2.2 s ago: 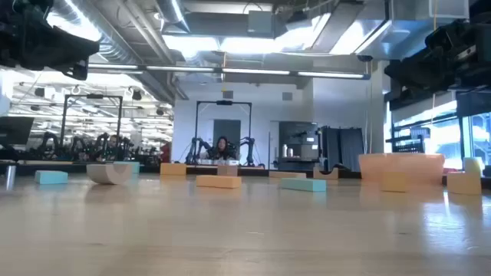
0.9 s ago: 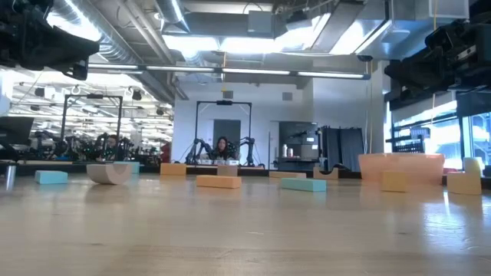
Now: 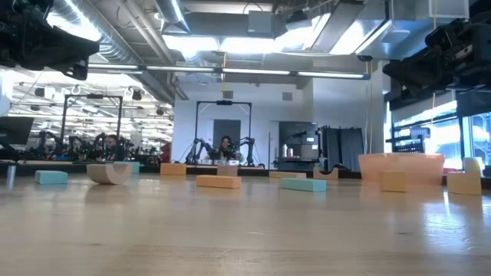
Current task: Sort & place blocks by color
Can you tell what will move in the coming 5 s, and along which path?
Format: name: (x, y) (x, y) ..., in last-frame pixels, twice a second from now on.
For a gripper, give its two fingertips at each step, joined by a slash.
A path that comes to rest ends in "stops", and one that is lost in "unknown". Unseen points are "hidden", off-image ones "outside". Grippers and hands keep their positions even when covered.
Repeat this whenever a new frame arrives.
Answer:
robot's left gripper: (95, 47)/(95, 47) (95, 47)/(95, 47) (113, 56)/(113, 56) (112, 54)/(112, 54) (112, 53)/(112, 53) (111, 20)/(111, 20) (119, 20)/(119, 20) (121, 27)/(121, 27) stops
robot's right gripper: (383, 70)/(382, 71) (377, 71)/(377, 71) (380, 54)/(380, 54) (418, 58)/(418, 58) (409, 72)/(411, 78) (398, 75)/(398, 86) (395, 68)/(387, 79) (383, 103)/(380, 112) (392, 129)/(387, 136) (394, 134)/(391, 141) (391, 133)/(389, 138)

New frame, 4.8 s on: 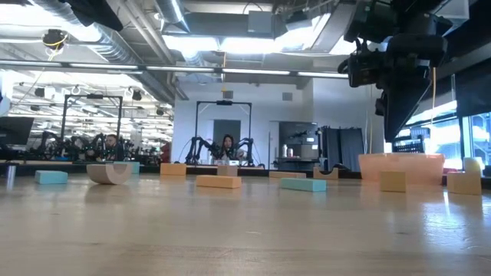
small orange block: (394, 181) (394, 181) (394, 181) (394, 181) (392, 181) (391, 155) (390, 129) (389, 103) hidden hidden hidden
robot's left gripper: (122, 28)/(122, 28) (123, 28)/(123, 28) (123, 28)/(123, 28) (123, 28)/(123, 28) (122, 28)/(122, 28) (123, 30)/(123, 30) (138, 40)/(138, 40) (166, 36)/(166, 36) (176, 41)/(176, 41) (180, 37)/(180, 37) (180, 37)/(180, 37)
robot's right gripper: (392, 132)/(389, 138) (387, 137)/(385, 143) (391, 158)/(385, 162) (396, 170)/(390, 172) (391, 188)/(386, 188) (384, 175)/(381, 177) (347, 115)/(350, 118) (380, 110)/(387, 108) (398, 146)/(407, 143) (393, 154)/(402, 153) (391, 155)/(407, 152)

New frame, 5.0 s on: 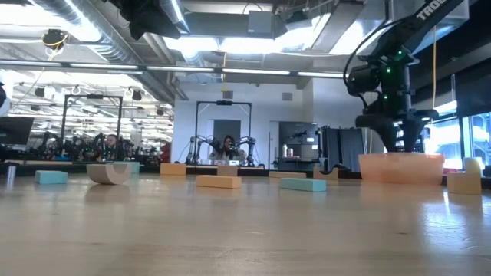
small orange block: (464, 183) (464, 183) (464, 183) (464, 183) (464, 183) (464, 183) (465, 183) (465, 183) (464, 183) (426, 150) (408, 131)
robot's right gripper: (391, 155)/(407, 152) (415, 121)/(430, 121) (438, 87)/(446, 95) (457, 90)/(449, 100) (474, 154)/(461, 158) (472, 163)/(459, 165) (470, 166)/(457, 167) (478, 189)/(466, 187) (475, 192)/(469, 190) (423, 160)/(428, 160) (397, 127)/(406, 125)

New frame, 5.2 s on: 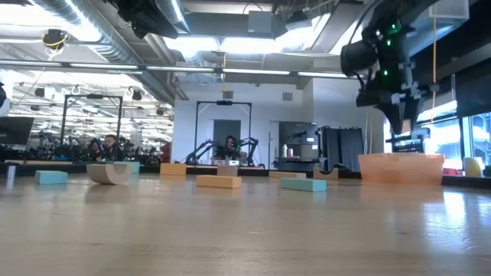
small orange block: (405, 126) (410, 151) hidden hidden hidden hidden hidden hidden hidden hidden hidden
robot's left gripper: (178, 36)/(178, 36) (178, 36)/(178, 36) (178, 36)/(178, 36) (172, 42)/(172, 42) (150, 61)/(150, 61) (148, 63)/(148, 63) (148, 63)/(148, 63) (147, 62)/(147, 62) (134, 70)/(134, 67) (136, 77)/(139, 61) (120, 91)/(125, 75)
robot's right gripper: (398, 134)/(407, 131) (401, 158)/(410, 156) (396, 160)/(413, 155) (380, 141)/(391, 138) (336, 102)/(337, 102) (332, 78)/(332, 78) (322, 70)/(322, 70) stops

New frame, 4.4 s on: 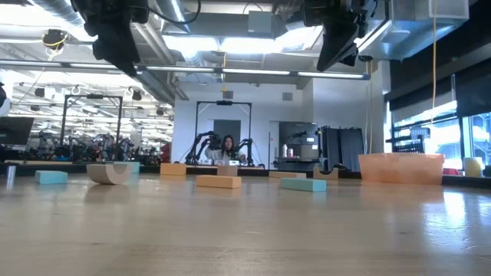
beige arch block: (109, 173) (109, 173) (109, 173) (109, 173) (109, 173) (110, 173) (113, 174) (104, 157) (81, 133) hidden hidden
robot's left gripper: (136, 76)/(139, 63) (124, 84)/(128, 67) (96, 120)/(112, 105) (96, 143)/(122, 135) (111, 162)/(139, 156) (105, 185)/(131, 189) (96, 190)/(117, 195) (97, 185)/(105, 186) (67, 98)/(66, 89) outside outside
robot's right gripper: (321, 69)/(321, 70) (321, 69)/(321, 70) (320, 69)/(320, 69) (318, 68)/(318, 69) (315, 67)/(315, 67) (313, 65)/(313, 66) (312, 65)/(312, 65) stops

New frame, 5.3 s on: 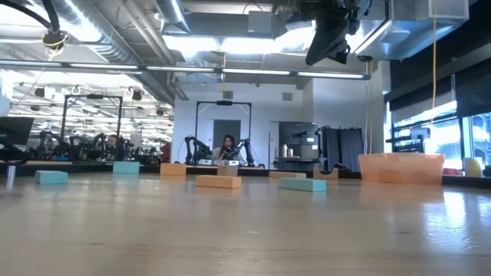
long teal block: (303, 185) (303, 185) (303, 185) (303, 185) (303, 185) (303, 185) (303, 185) (303, 185) (304, 185) (305, 153) (328, 76)
robot's left gripper: outside outside (27, 81)/(32, 69) (78, 93)/(82, 86) (91, 96)/(95, 91) (107, 100)/(111, 96) (112, 101)/(116, 98) (113, 101)/(117, 98) (113, 101)/(117, 98) (114, 101)/(116, 97) (124, 101)/(124, 99)
robot's right gripper: (309, 63)/(309, 63) (294, 52)/(294, 53) (287, 47)/(287, 47) (297, 52)/(298, 54) (316, 73)/(323, 84) (314, 132)/(326, 139) (304, 156)/(319, 165) (297, 172)/(312, 177) (304, 191)/(313, 192) (309, 153)/(315, 154) (336, 73)/(340, 78)

